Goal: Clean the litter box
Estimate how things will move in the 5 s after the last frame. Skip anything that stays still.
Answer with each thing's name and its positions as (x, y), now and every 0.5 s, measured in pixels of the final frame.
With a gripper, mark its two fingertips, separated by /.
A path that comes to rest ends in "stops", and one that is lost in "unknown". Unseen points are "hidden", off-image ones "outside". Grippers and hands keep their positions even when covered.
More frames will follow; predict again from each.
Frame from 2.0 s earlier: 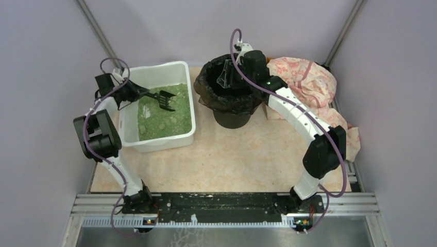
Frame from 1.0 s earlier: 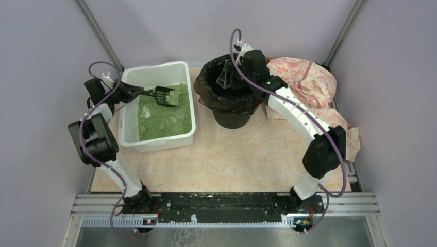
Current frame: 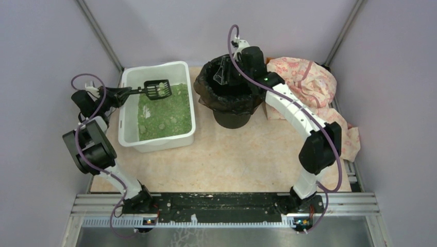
black slotted litter scoop: (152, 90) (151, 91) (152, 93) (150, 88) (158, 70) (179, 57) (213, 58) (225, 60) (183, 38) (159, 65) (164, 87)
green litter clump: (161, 86) (158, 87) (160, 87) (153, 84) (160, 66) (182, 54) (219, 63) (238, 95) hidden hidden hidden
robot's left gripper: (130, 89)/(130, 88) (133, 91)/(133, 90) (137, 91)/(137, 90) (128, 90)/(128, 89) (132, 73)/(132, 72) (151, 48)/(151, 46) (194, 49)/(195, 48) (212, 50)/(214, 51) (163, 31)/(164, 30) (139, 59)/(140, 58) (146, 87)/(147, 86)
robot's right gripper: (214, 78)/(222, 77) (214, 78)/(222, 77) (215, 81)/(223, 80) (216, 83)/(224, 82) (217, 79)/(225, 78) (219, 67)/(227, 66) (237, 57)/(244, 57) (239, 66)/(247, 66) (238, 66)/(246, 67) (232, 73)/(240, 73) (229, 76)/(236, 75)

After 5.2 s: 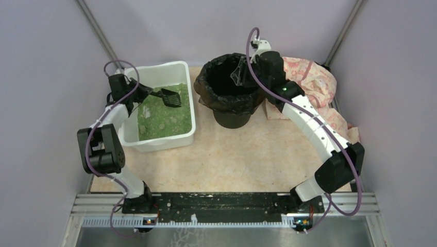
black slotted litter scoop: (167, 97) (169, 91) (169, 89) (169, 87) (161, 86) (148, 78) (151, 83) (149, 87) (146, 83) (159, 66) (177, 45)
green litter clump: (180, 93) (182, 93) (184, 92) (182, 89) (174, 87) (161, 79) (162, 86) (159, 90) (156, 86) (168, 70) (186, 51)
robot's left gripper: (151, 90)/(152, 89) (153, 84)/(154, 83) (156, 84)/(156, 83) (151, 84)/(151, 83) (141, 84)/(141, 83) (126, 77)/(125, 76) (134, 86)/(134, 85) (127, 89)/(126, 88) (125, 88)/(124, 86) (135, 68)/(135, 67) (152, 43)/(151, 42)
robot's right gripper: (232, 75)/(239, 74) (237, 73)/(244, 72) (236, 74)/(243, 74) (236, 74)/(243, 74) (235, 73)/(242, 73) (233, 73)/(240, 74) (231, 73)/(237, 74) (231, 73)/(237, 74) (231, 74)/(238, 75) (231, 75)/(238, 75) (237, 66)/(244, 67)

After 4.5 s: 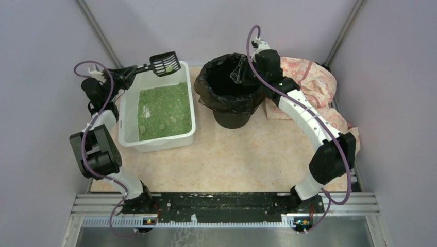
black slotted litter scoop: (160, 65) (178, 44) (215, 52) (220, 55) (203, 49) (186, 44) (161, 47) (151, 69) (158, 98) (148, 95) (136, 88)
green litter clump: (169, 69) (188, 50) (223, 62) (229, 66) hidden hidden hidden hidden hidden hidden hidden
robot's left gripper: (137, 67)/(136, 66) (154, 42)/(153, 41) (192, 41)/(192, 41) (204, 45)/(205, 45) (205, 46)/(206, 47) (180, 29)/(181, 29) (138, 46)/(138, 45) (126, 64)/(127, 63) (143, 93)/(144, 92) (131, 82)/(132, 81) (126, 76)/(127, 75)
robot's right gripper: (231, 75)/(238, 75) (237, 65)/(244, 66) (246, 56)/(253, 57) (251, 61)/(259, 62) (251, 64)/(259, 65) (258, 70)/(266, 71) (260, 73)/(268, 75) (250, 79)/(257, 80) (241, 77)/(248, 78) (237, 76)/(244, 77) (234, 75)/(241, 76)

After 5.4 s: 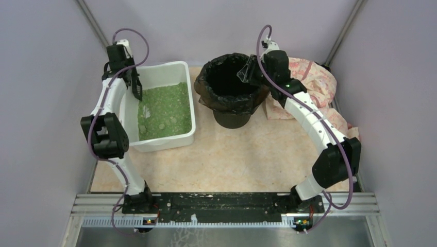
black slotted litter scoop: (137, 86) (139, 87) (146, 86) (151, 86) (152, 89) (160, 93) (164, 95) (164, 96) (160, 93) (157, 90) (155, 84)
green litter clump: (145, 94) (146, 94) (153, 93) (159, 93) (162, 93) (171, 95) (175, 96) (174, 97) (171, 93) (168, 89) (167, 82)
robot's left gripper: (131, 72)/(133, 72) (137, 72)/(139, 72) (140, 71)/(142, 71) (143, 73)/(145, 72) (140, 78)/(142, 77) (149, 84)/(150, 84) (154, 87)/(154, 86) (151, 88)/(151, 87) (148, 87)/(149, 86) (135, 83)/(135, 82) (135, 83)/(135, 82)

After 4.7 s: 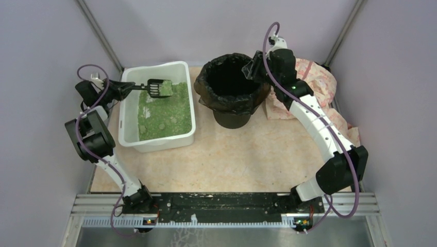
black slotted litter scoop: (155, 88) (156, 83) (156, 87) (157, 88) (159, 94) (159, 99) (157, 100) (158, 83) (165, 66) (193, 57) (215, 62)
green litter clump: (166, 87) (167, 80) (166, 83) (166, 86) (168, 91) (169, 95) (165, 95) (165, 78) (172, 61) (201, 53) (224, 71)
robot's left gripper: (135, 84)/(134, 83) (134, 79)/(134, 78) (133, 85)/(132, 84) (137, 86)/(137, 85) (139, 92)/(138, 90) (136, 99)/(136, 98) (135, 99)/(135, 97) (128, 87)/(128, 85) (139, 64)/(139, 63) (170, 52)/(170, 51) (196, 49)/(197, 48)
robot's right gripper: (242, 69)/(249, 70) (237, 68)/(244, 69) (234, 68)/(241, 69) (233, 69)/(240, 69) (233, 74)/(240, 75) (236, 79)/(243, 79) (239, 79)/(246, 79) (240, 79)/(247, 79) (243, 76)/(250, 76) (249, 79)/(256, 79) (254, 81)/(261, 81)

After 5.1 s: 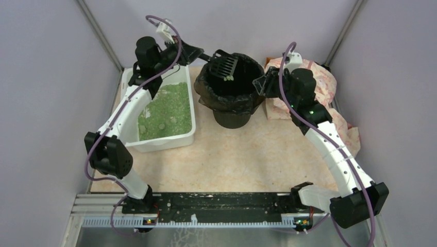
black slotted litter scoop: (219, 63) (227, 68) (186, 32) (153, 72) (155, 107) (159, 115) (161, 116) (165, 115) (166, 110) (166, 106) (165, 97)
robot's left gripper: (202, 50)/(203, 50) (216, 56)/(218, 57) (177, 22)/(178, 23) (124, 65)/(126, 64) (143, 98)/(144, 97) (145, 105)/(146, 104) (141, 105)/(142, 104) (159, 110)/(160, 109) (157, 108)/(158, 106) (144, 97)/(145, 95) (144, 93)/(145, 92)
robot's right gripper: (254, 81)/(261, 81) (253, 82)/(260, 82) (251, 84)/(258, 84) (245, 80)/(252, 81) (240, 73)/(246, 74) (248, 69)/(254, 69) (247, 64)/(254, 64) (248, 66)/(255, 66) stops

